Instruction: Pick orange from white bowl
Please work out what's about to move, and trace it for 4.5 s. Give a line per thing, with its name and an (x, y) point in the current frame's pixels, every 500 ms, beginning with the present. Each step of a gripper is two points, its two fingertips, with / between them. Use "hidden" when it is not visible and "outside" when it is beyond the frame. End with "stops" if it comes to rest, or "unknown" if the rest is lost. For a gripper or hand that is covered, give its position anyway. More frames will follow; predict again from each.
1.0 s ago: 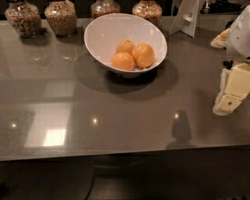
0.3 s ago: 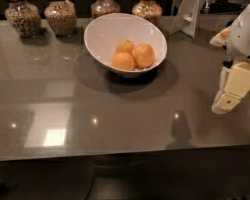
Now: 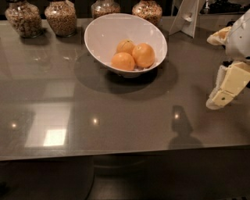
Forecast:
robot gripper with cream fingers: (210, 106)/(208, 40) (182, 86)/(188, 29) (160, 68)/(171, 19) (156, 64)/(168, 18) (152, 60)/(166, 18) (148, 58)/(161, 21) (145, 60)/(154, 34) (141, 63)/(150, 40) (139, 66)/(147, 43) (138, 67)/(146, 45)

